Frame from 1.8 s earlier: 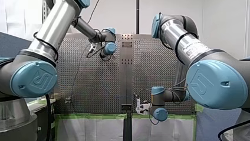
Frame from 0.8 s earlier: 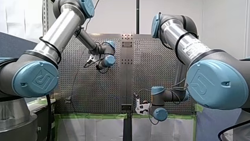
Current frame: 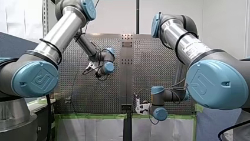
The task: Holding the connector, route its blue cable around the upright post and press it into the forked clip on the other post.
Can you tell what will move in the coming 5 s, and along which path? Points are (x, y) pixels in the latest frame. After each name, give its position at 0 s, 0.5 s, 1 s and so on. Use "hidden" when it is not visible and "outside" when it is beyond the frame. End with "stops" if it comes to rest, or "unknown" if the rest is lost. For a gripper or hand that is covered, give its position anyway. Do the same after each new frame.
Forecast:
robot's left gripper: (98, 75) (100, 85) (105, 91) (110, 94) (116, 97) (119, 97) (124, 98) (123, 97) (125, 97) stops

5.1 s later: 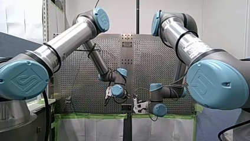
robot's left gripper: (125, 95) (126, 95) (128, 95) (128, 94) (129, 97) (127, 96) (127, 96) (126, 98) (125, 97) (124, 99) (122, 100)
robot's right gripper: (142, 104) (142, 104) (144, 103) (147, 102) (150, 101) (152, 100) (153, 99) stops

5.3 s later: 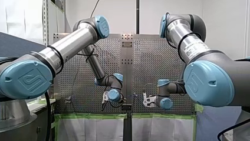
robot's left gripper: (121, 100) (119, 99) (119, 100) (118, 100) (119, 99) (121, 98) (121, 96) (121, 94) (120, 93) (121, 92) (121, 91)
robot's right gripper: (152, 98) (148, 98) (149, 99) (153, 99) (155, 99) (158, 98) (159, 97) (160, 95) (160, 92) (160, 90) (160, 89)

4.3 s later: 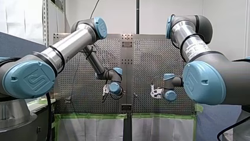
robot's left gripper: (121, 92) (121, 91) (121, 91) (122, 92) (123, 95) (125, 92) (127, 97) (135, 100) (132, 98) (130, 97) (128, 96)
robot's right gripper: (160, 90) (160, 89) (160, 89) (160, 89) (160, 90) (158, 94) (157, 96) stops

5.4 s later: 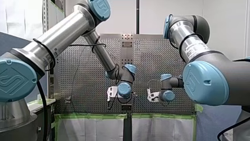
robot's right gripper: (156, 96) (159, 97) (163, 98) (166, 99) (168, 99) (167, 99) (166, 100) (155, 101) (152, 102) (151, 104) (155, 103)

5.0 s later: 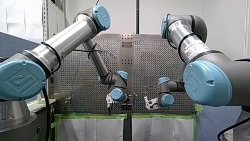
robot's right gripper: (155, 104) (151, 103) (150, 103) stops

